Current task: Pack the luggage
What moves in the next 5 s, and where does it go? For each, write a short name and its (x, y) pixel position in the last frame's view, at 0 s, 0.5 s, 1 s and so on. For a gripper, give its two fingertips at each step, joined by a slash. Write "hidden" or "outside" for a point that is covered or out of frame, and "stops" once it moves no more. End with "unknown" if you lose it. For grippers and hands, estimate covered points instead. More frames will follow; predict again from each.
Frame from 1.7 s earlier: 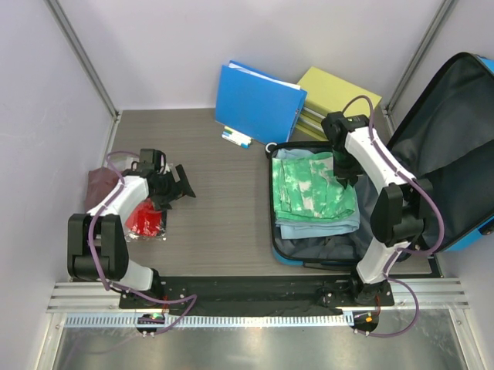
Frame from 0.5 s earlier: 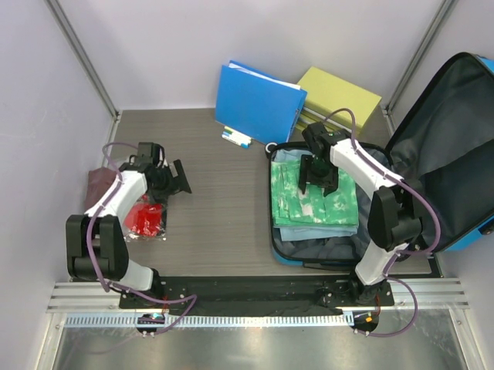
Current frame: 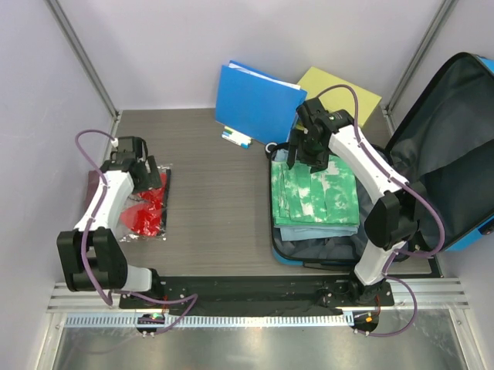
red bra in clear bag: (145, 203) (150, 203) (153, 203) (154, 203) (154, 205) (163, 205) (198, 203) (210, 203) (210, 203) (208, 202) (231, 194)
robot's left gripper: (129, 195)/(155, 188) (140, 207)/(157, 202) (197, 206)/(215, 201) (142, 183)/(167, 173) (146, 205)/(163, 198) (162, 203)/(167, 200) (201, 194)/(210, 189) (192, 181)/(209, 169) (177, 193)/(197, 182) (177, 197)/(196, 186) (177, 198)/(197, 187)
robot's right gripper: (290, 168)/(310, 172) (288, 166)/(309, 170) (279, 166)/(299, 169) (264, 172)/(284, 174) (259, 169)/(279, 171) (259, 169)/(279, 171) (249, 176)/(269, 176) (224, 193)/(241, 192) (225, 204)/(238, 203) (226, 204)/(232, 203) (232, 200)/(232, 200)

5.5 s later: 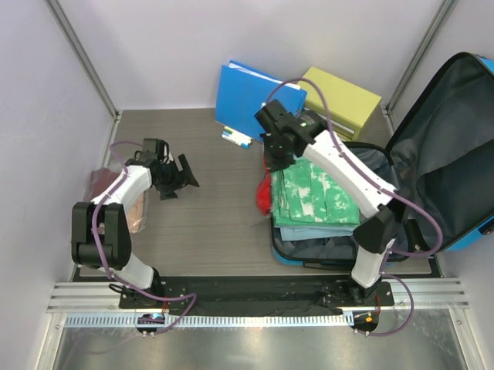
red bra in clear bag: (266, 183) (316, 170) (345, 183) (366, 187) (366, 186) (366, 189) (367, 192) (370, 197) stops
robot's right gripper: (272, 170)/(272, 170) (342, 166)/(342, 166) (375, 181)/(375, 181) (397, 189)/(397, 189) (392, 184)/(406, 181) (380, 161)/(399, 161) (353, 174)/(368, 176) (361, 187)/(376, 190) (361, 188)/(376, 190) (360, 185)/(375, 187) (360, 178)/(375, 185)

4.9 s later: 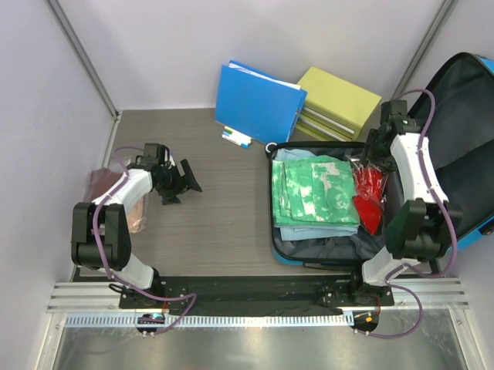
maroon garment in clear bag: (103, 202) (103, 202) (103, 202) (103, 202) (103, 202) (103, 202) (103, 202) (114, 200) (156, 181) (213, 154) (230, 161)
beige bra in clear bag: (128, 195) (128, 195) (128, 195) (128, 195) (128, 195) (128, 195) (128, 195) (133, 194) (153, 184) (179, 169) (185, 170)
robot's left gripper: (181, 201)/(201, 190) (182, 200)/(201, 189) (182, 200)/(201, 189) (171, 196)/(193, 185) (129, 189)/(155, 179) (103, 196)/(129, 187) (113, 201)/(128, 196) (123, 195)/(123, 195) (168, 159)/(168, 159) (203, 145)/(203, 145) (226, 145)/(226, 144)
robot's right gripper: (366, 167)/(382, 171) (347, 206)/(360, 216) (352, 206)/(365, 218) (355, 193)/(369, 205) (357, 172)/(371, 184) (349, 162)/(362, 173) (342, 160)/(355, 171) (339, 161)/(352, 171) (329, 144)/(342, 151) (290, 134)/(302, 137) (232, 151)/(245, 145)

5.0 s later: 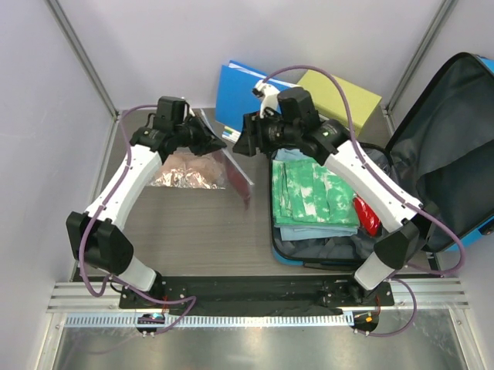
maroon garment in clear bag: (229, 162) (232, 157) (236, 167) (264, 177) (295, 178) (310, 183) (322, 193) (323, 191) (323, 195) (324, 203) (326, 218)
robot's left gripper: (224, 144)/(225, 144) (226, 144)/(226, 144) (227, 146)/(230, 143) (224, 147)/(233, 137) (221, 148)/(235, 133) (226, 149)/(241, 136) (241, 161)/(258, 153) (253, 170)/(271, 165) (248, 179)/(266, 173) (245, 183)/(263, 177) (242, 188)/(260, 182)
robot's right gripper: (234, 149)/(247, 144) (226, 168)/(239, 159) (235, 166)/(235, 166) (256, 159)/(256, 159) (307, 170)/(307, 170) (324, 178)/(324, 178) (349, 177)/(349, 177) (329, 169)/(352, 161) (295, 159)/(318, 155) (287, 183)/(308, 178) (289, 206)/(310, 202)

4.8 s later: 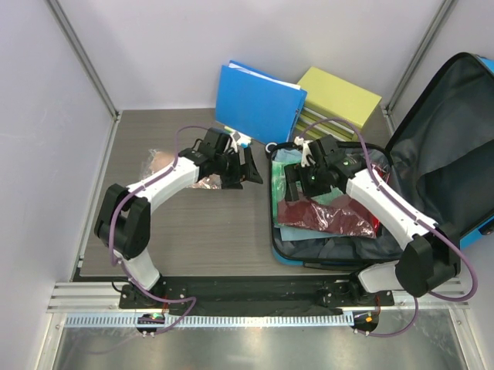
maroon garment in clear bag: (326, 211) (326, 227) stops
beige bra in clear bag: (185, 170) (185, 170) (185, 170) (185, 170) (185, 170) (185, 170) (185, 170) (189, 170) (201, 158) (209, 162) (212, 175)
robot's left gripper: (243, 187)/(262, 181) (240, 191)/(259, 185) (239, 192)/(258, 186) (237, 189)/(257, 183) (182, 163)/(202, 152) (139, 163)/(161, 153) (139, 171)/(154, 163) (153, 171)/(154, 171) (171, 151)/(171, 151) (191, 145)/(191, 144) (202, 150)/(202, 150)
robot's right gripper: (287, 199)/(307, 194) (290, 216)/(311, 213) (293, 208)/(315, 205) (300, 231)/(323, 228) (285, 187)/(308, 185) (241, 164)/(261, 162) (245, 174)/(264, 171) (245, 174)/(264, 171) (234, 158)/(250, 149) (216, 142)/(229, 126) (212, 148)/(220, 134)

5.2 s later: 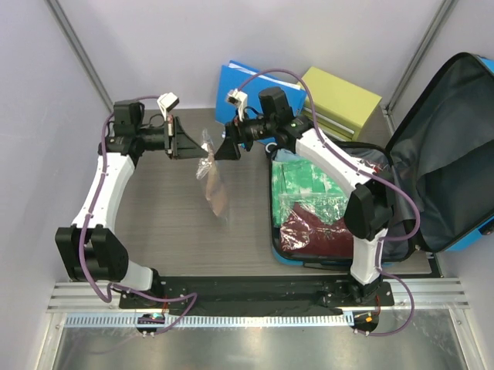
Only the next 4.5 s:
beige bra in clear bag: (213, 180) (231, 186) (225, 196) (236, 194) (242, 193) (275, 157) (331, 172) (350, 193) (336, 215) (338, 217)
robot's left gripper: (209, 154)/(209, 154) (214, 162)/(214, 162) (226, 167)/(226, 167) (234, 170)/(234, 170) (233, 174)/(238, 172) (218, 166)/(229, 160) (217, 166)/(227, 158) (216, 168)/(227, 159) (219, 180)/(232, 173) (222, 182)/(236, 177)
robot's right gripper: (215, 157)/(223, 145) (232, 138)/(240, 131) (220, 143)/(233, 134) (225, 152)/(242, 146) (232, 164)/(232, 164) (287, 118)/(287, 118) (372, 115)/(372, 115) (318, 179)/(320, 178) (291, 176)/(319, 169) (315, 204)/(343, 211)

